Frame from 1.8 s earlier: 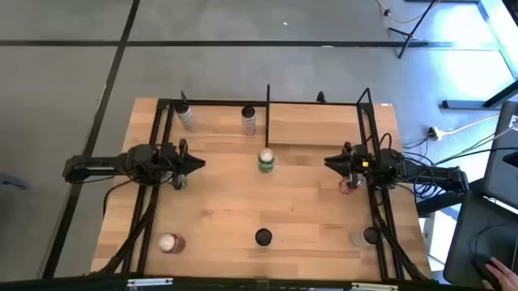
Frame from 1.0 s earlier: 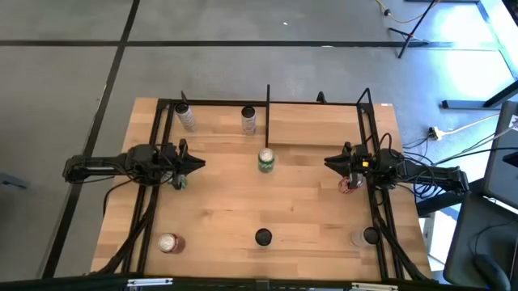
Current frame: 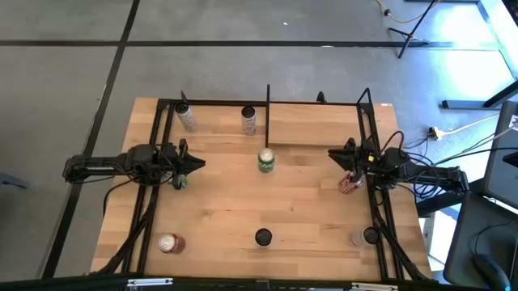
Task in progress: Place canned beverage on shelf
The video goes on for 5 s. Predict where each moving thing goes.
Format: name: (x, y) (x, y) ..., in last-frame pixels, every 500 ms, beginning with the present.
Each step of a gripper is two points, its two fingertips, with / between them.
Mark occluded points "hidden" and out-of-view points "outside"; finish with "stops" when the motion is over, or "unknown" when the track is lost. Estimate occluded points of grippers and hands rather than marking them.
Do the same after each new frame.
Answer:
green soda can: (266, 160) (266, 160) (266, 160) (266, 160) (266, 160) (266, 160) (266, 160) (270, 158) (275, 154) (280, 151) hidden
robot's left gripper: (205, 163)/(205, 165) (194, 138)/(194, 140) (197, 133)/(197, 135) (200, 133)/(200, 134) (200, 135)/(200, 137) stops
robot's right gripper: (329, 153)/(329, 151) (338, 136)/(338, 134) (323, 126)/(324, 123) (281, 114)/(283, 111) (256, 135)/(264, 124) (255, 150)/(266, 134) (257, 157)/(269, 144) (260, 162)/(272, 150) (263, 161)/(272, 152) (285, 146)/(294, 136) (320, 116)/(331, 107)

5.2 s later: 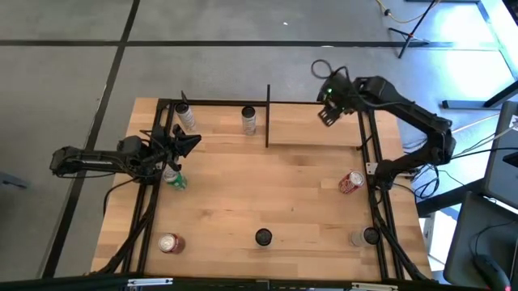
robot's left gripper: (201, 137)/(201, 138) (199, 135)/(199, 137) (199, 135)/(199, 136) (199, 134)/(199, 135) (199, 134)/(199, 135) (199, 134)/(199, 135) (205, 140)/(204, 145) (209, 152)/(209, 165) (187, 155)/(192, 164) (183, 154)/(190, 162) (190, 152)/(198, 162)
robot's right gripper: (331, 108)/(343, 100) (336, 103)/(348, 99) (340, 104)/(352, 101) (340, 103)/(353, 100) (339, 105)/(355, 101) (340, 96)/(357, 92) (303, 111)/(315, 102) (282, 142)/(293, 128) (279, 160)/(288, 143) (283, 170)/(288, 150) (285, 168)/(290, 148)

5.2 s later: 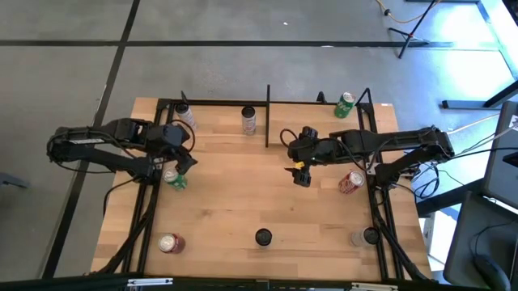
green soda can: (175, 179) (175, 179) (175, 179) (186, 179) (197, 180) (208, 180) (224, 191) (234, 198) stops
robot's left gripper: (189, 153)/(197, 162) (177, 158)/(189, 167) (167, 163)/(181, 172) (167, 173)/(181, 182) (172, 177)/(182, 186) (201, 173)/(205, 184) (227, 181)/(225, 195) (236, 188)/(232, 203) (231, 187)/(226, 205) (208, 184)/(208, 203) (217, 197)/(219, 213)
robot's right gripper: (286, 168)/(290, 148) (286, 169)/(290, 149) (285, 169)/(289, 149) (284, 169)/(289, 149) (284, 172)/(288, 152) (300, 176)/(302, 156) (304, 177)/(306, 157) (302, 180)/(305, 161) (295, 179)/(298, 160) (265, 183)/(270, 165) (244, 188)/(251, 172)

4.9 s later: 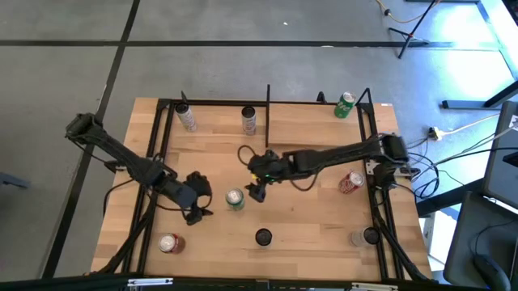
green soda can: (235, 200) (235, 200) (235, 200) (235, 200) (236, 198) (245, 192) (280, 162) (314, 142) (347, 122) stops
robot's left gripper: (213, 197)/(214, 214) (222, 187)/(227, 202) (217, 180)/(223, 195) (208, 195)/(210, 211) (206, 198)/(208, 215) (208, 197)/(209, 214) (213, 183)/(217, 197) (219, 166)/(225, 178) (224, 157)/(230, 170) stops
robot's right gripper: (245, 187)/(253, 171) (241, 188)/(248, 172) (246, 203)/(252, 185) (228, 201)/(233, 182) (229, 208)/(234, 190) (238, 200)/(241, 187) (275, 166)/(277, 151) (323, 130)/(331, 120) (338, 121)/(348, 116) (341, 118)/(352, 114) (338, 119)/(355, 112)

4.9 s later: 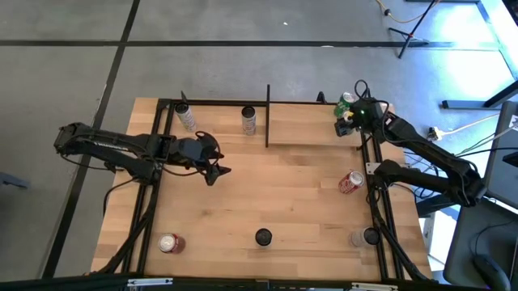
silver can with black top: (248, 120) (248, 120) (248, 120) (248, 120) (248, 120) (248, 120) (248, 120) (248, 120) (245, 120) (258, 152) (269, 169)
robot's left gripper: (225, 157)/(231, 170) (226, 158)/(232, 170) (226, 156)/(232, 168) (222, 119)/(231, 131) (232, 107)/(240, 119) (244, 100)/(248, 113) (247, 105)/(252, 118) (248, 108)/(253, 122) (246, 111)/(249, 119) (258, 143)/(260, 153) (270, 160)/(272, 171)
robot's right gripper: (338, 119)/(354, 112) (343, 112)/(360, 105) (332, 107)/(346, 98) (295, 112)/(304, 98) (286, 121)/(295, 107) (285, 111)/(296, 99) (282, 127)/(289, 111) (282, 128)/(289, 112) (280, 129)/(286, 114) (281, 149)/(282, 131) (285, 166)/(283, 147)

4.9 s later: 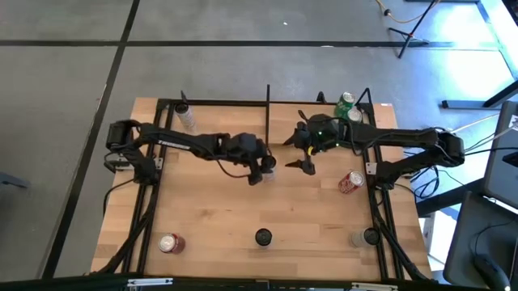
silver can with black top: (269, 168) (270, 174) (270, 174) (272, 173) (292, 156) (317, 108) (326, 103) stops
robot's left gripper: (270, 158)/(272, 168) (272, 160)/(273, 176) (243, 154)/(244, 171) (235, 157)/(237, 174) (232, 156)/(233, 173) (237, 141)/(241, 158) (237, 134)/(243, 151) (237, 131)/(243, 148) (237, 131)/(243, 148) (236, 134)/(242, 150) (230, 140)/(231, 157)
robot's right gripper: (285, 166)/(284, 146) (283, 172)/(281, 153) (266, 180)/(267, 160) (265, 177)/(267, 164) (287, 155)/(288, 144) (312, 108)/(316, 99) (323, 99)/(328, 92) (322, 101)/(328, 94) (321, 103)/(333, 91) (323, 92)/(335, 80) (302, 137)/(308, 126)

